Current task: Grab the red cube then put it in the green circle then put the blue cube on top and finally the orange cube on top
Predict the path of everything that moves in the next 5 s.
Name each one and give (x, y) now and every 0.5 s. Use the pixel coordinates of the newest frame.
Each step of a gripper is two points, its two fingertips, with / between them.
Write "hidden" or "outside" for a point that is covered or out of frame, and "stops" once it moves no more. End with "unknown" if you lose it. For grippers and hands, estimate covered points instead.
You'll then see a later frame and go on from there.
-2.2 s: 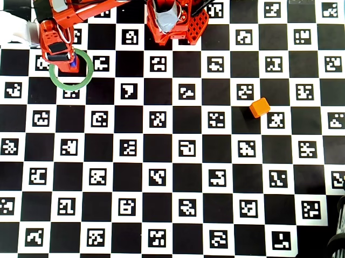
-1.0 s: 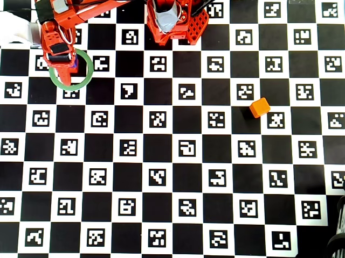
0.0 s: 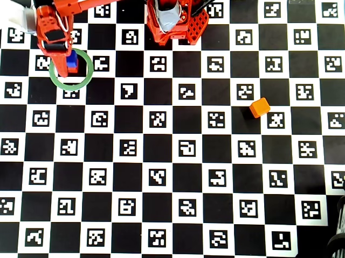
red robot gripper: (64, 77)/(64, 47) (85, 113)/(90, 81) (148, 153)/(154, 116) (215, 150)/(223, 113) (258, 136)/(261, 102) (286, 129)/(285, 95) (269, 129)/(271, 100) (266, 134)/(266, 103) (262, 133)/(263, 102) (264, 134)/(261, 103) (269, 135)/(261, 103)

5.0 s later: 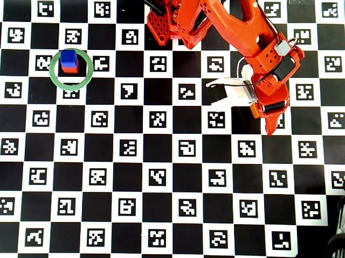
orange cube: (260, 108) (260, 108) (260, 108) (260, 108) (258, 107) hidden hidden hidden (67, 68) (67, 62) (67, 56)
red robot gripper: (269, 135)/(261, 103) (267, 135)/(259, 103) (265, 137)/(258, 103) (268, 138)/(260, 104) (262, 120)/(258, 102) (234, 122)/(232, 108) (202, 131)/(200, 116) (115, 116)/(117, 101) (65, 78)/(67, 64) (66, 73)/(66, 58) (66, 68)/(65, 53)

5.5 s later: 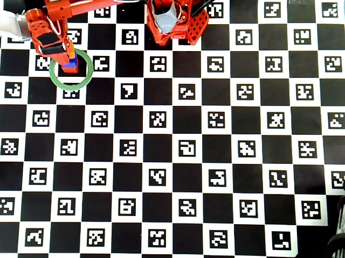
orange cube: (66, 50) (64, 51) (62, 52) (59, 53) (59, 54) (62, 54) (65, 53) (67, 53) stops
red robot gripper: (66, 62)/(63, 47) (63, 64)/(61, 48) (60, 65)/(59, 49) (58, 66)/(57, 50) (57, 67)/(56, 51) (60, 67)/(59, 51) (63, 67)/(62, 51) (66, 67)/(64, 51) stops

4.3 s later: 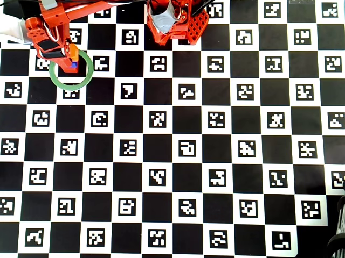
red robot gripper: (69, 66)/(67, 51) (67, 67)/(65, 51) (66, 67)/(65, 51) (65, 73)/(64, 51) (65, 78)/(64, 50) (82, 90)/(82, 69) (99, 101)/(101, 89) (127, 99)/(128, 90) (158, 93)/(157, 87) (182, 87)/(180, 83) (181, 81)/(178, 78)

